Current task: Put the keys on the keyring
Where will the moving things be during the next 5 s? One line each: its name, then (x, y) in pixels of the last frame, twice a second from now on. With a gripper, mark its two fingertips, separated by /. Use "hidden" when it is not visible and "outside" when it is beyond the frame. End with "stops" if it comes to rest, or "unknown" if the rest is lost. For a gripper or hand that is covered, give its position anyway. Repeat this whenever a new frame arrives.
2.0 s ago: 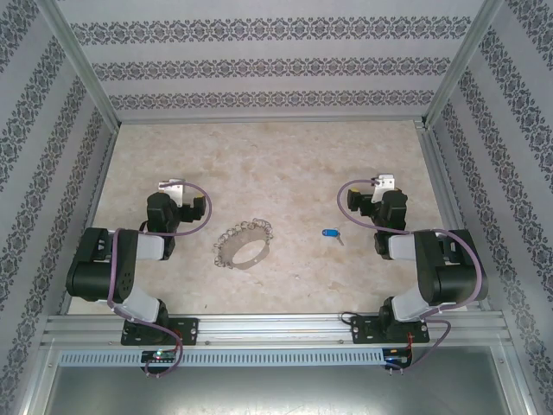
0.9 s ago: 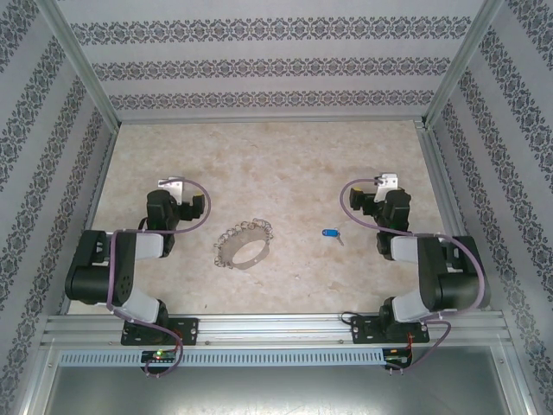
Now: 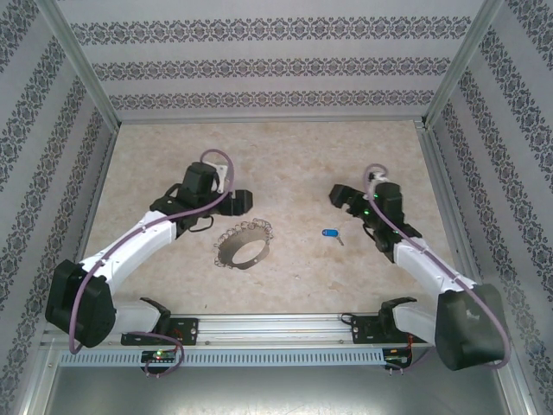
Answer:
metal plate with keyrings: (244, 244) (244, 244) (244, 244) (244, 244) (244, 244) (244, 244) (245, 242) (250, 231) (257, 221) (264, 216) (271, 217)
robot's left gripper: (226, 197)/(249, 198) (250, 234)/(264, 241) (262, 240)/(270, 246) (265, 234)/(272, 239) (266, 234)/(272, 238) (267, 235)/(273, 240) (270, 237)/(272, 238) (275, 223)/(275, 223) (271, 207)/(271, 208) (277, 206)/(277, 207) (278, 207)/(278, 207)
robot's right gripper: (335, 188)/(358, 197) (310, 202)/(335, 206) (308, 205)/(331, 211) (307, 205)/(330, 211) (306, 205)/(329, 211) (306, 205)/(329, 211) (305, 205)/(329, 211) (301, 204)/(324, 208) (298, 201)/(307, 203) (285, 203)/(286, 203) (284, 206)/(287, 207)

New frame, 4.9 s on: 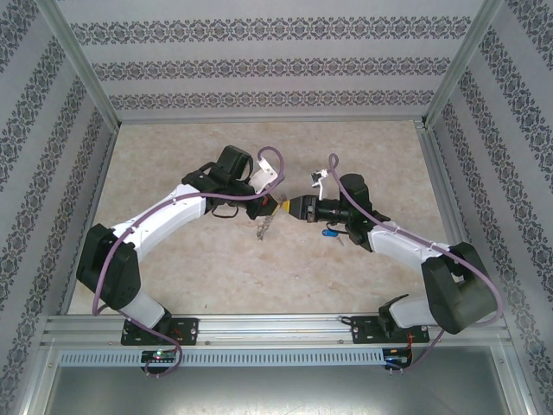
metal plate with keyrings: (270, 217) (272, 218) (274, 217) (277, 218) (277, 214) (276, 215) (262, 203) (252, 208) (243, 219) (240, 225) (243, 226)
robot's left gripper: (278, 207)/(278, 207) (278, 207)/(278, 207) (278, 205)/(278, 205) (280, 207)/(280, 207) (279, 200)/(279, 201) (279, 201)/(279, 201) (272, 192)/(272, 192) (246, 193)/(246, 193) (257, 214)/(257, 214) (266, 224)/(267, 225) (270, 224)/(274, 227)
robot's right gripper: (283, 205)/(287, 205) (285, 208)/(288, 208) (289, 203)/(293, 203) (290, 201)/(293, 200) (288, 203)/(290, 202) (287, 196)/(289, 194) (285, 194)/(290, 191) (293, 194)/(299, 193) (298, 195)/(305, 196) stops

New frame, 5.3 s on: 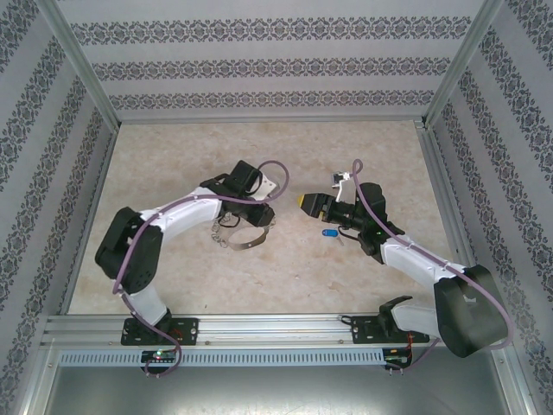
metal plate with keyrings: (244, 226) (244, 226) (244, 226) (244, 226) (244, 226) (246, 225) (249, 224) (274, 218) (289, 217) (289, 222) (288, 222)
robot's left gripper: (265, 215)/(270, 218) (261, 227)/(267, 231) (265, 225)/(270, 229) (264, 228)/(269, 232) (265, 226)/(271, 230) (267, 227)/(270, 229) (269, 223)/(269, 223) (273, 205)/(273, 205) (277, 200)/(278, 200) stops
robot's right gripper: (298, 199)/(307, 201) (298, 199)/(307, 202) (298, 199)/(307, 202) (297, 199)/(307, 202) (297, 199)/(307, 202) (297, 199)/(307, 202) (297, 200)/(306, 203) (292, 206)/(295, 206) (289, 201)/(291, 200) (283, 199)/(285, 198) (282, 201)/(283, 199)

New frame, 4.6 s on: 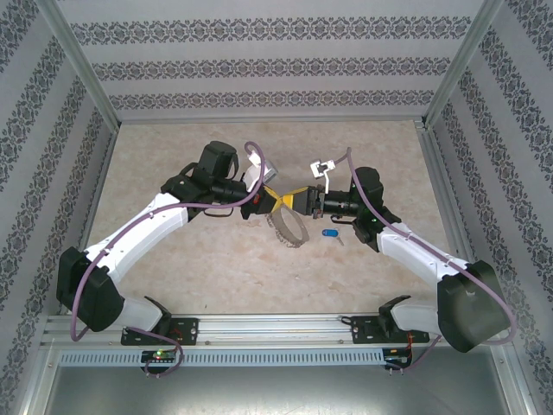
metal plate with keyrings: (287, 223) (288, 222) (286, 222) (284, 223) (284, 215) (283, 214) (284, 205) (284, 196) (282, 195) (281, 193) (279, 191)
robot's left gripper: (281, 203)/(281, 203) (280, 202)/(280, 203) (279, 202)/(279, 202) (258, 181)/(267, 191) (265, 183)/(270, 190) (270, 182)/(273, 185) (271, 171)/(273, 175) (271, 165)/(273, 169) (275, 161)/(276, 165) stops
robot's right gripper: (283, 199)/(285, 197) (282, 201)/(283, 199) (283, 200)/(283, 200) (286, 196)/(286, 196) (286, 196)/(286, 196) (289, 187)/(289, 187) (287, 174)/(287, 174) (285, 164)/(285, 164) stops

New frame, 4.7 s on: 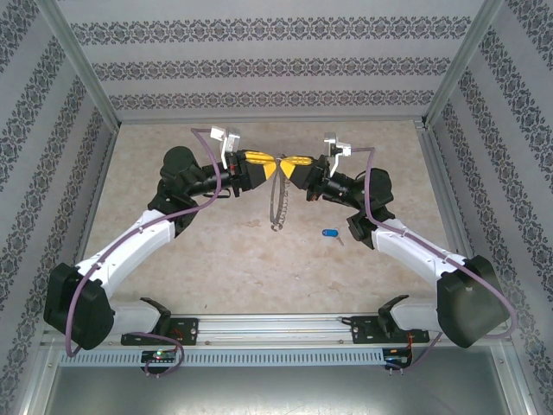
metal plate with keyrings: (280, 193) (279, 190) (278, 187) (277, 190) (276, 195) (281, 188) (283, 199) (283, 200) (283, 201) (284, 199) (286, 181)
robot's left gripper: (273, 160)/(276, 165) (276, 161)/(278, 166) (278, 165)/(278, 165) (277, 172)/(277, 173) (277, 168)/(278, 168) (282, 170)/(282, 170) (282, 176)/(282, 176) (283, 177)/(283, 177) (283, 176)/(283, 177) (282, 162)/(285, 169) (270, 146)/(274, 151)
robot's right gripper: (282, 163)/(282, 163) (282, 164)/(282, 164) (282, 164)/(282, 164) (302, 159)/(305, 153) (308, 171)/(309, 167) (302, 174)/(302, 169) (294, 173)/(294, 168) (286, 175)/(286, 170) (285, 177)/(285, 174) (287, 168)/(287, 168) (290, 155)/(290, 155)

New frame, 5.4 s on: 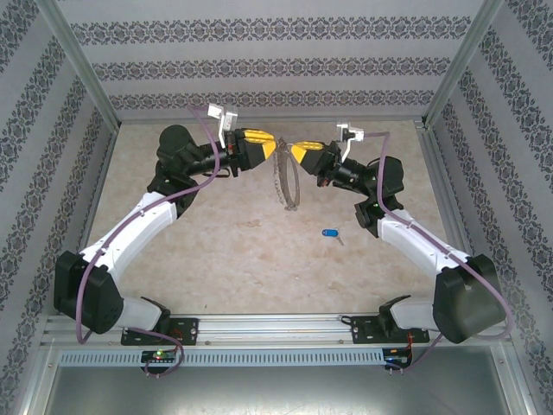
metal plate with keyrings: (287, 175) (290, 178) (285, 168) (288, 169) (291, 171) (286, 182) (280, 192) (276, 198) (281, 207) (280, 211) (276, 200)
robot's left gripper: (273, 139)/(275, 144) (281, 143)/(282, 146) (285, 145)/(285, 148) (286, 145)/(286, 146) (286, 145)/(286, 145) (288, 156)/(288, 156) (281, 166)/(281, 166) (276, 183)/(276, 183) (276, 184)/(276, 185) (276, 185)/(276, 185) (265, 164)/(271, 171)
robot's right gripper: (293, 148)/(293, 148) (292, 143)/(292, 142) (291, 143)/(291, 142) (291, 143)/(291, 143) (291, 143)/(291, 143) (302, 152)/(304, 145) (303, 166)/(305, 162) (293, 174)/(294, 169) (282, 178)/(283, 175) (281, 183)/(281, 182) (285, 175)/(285, 175)

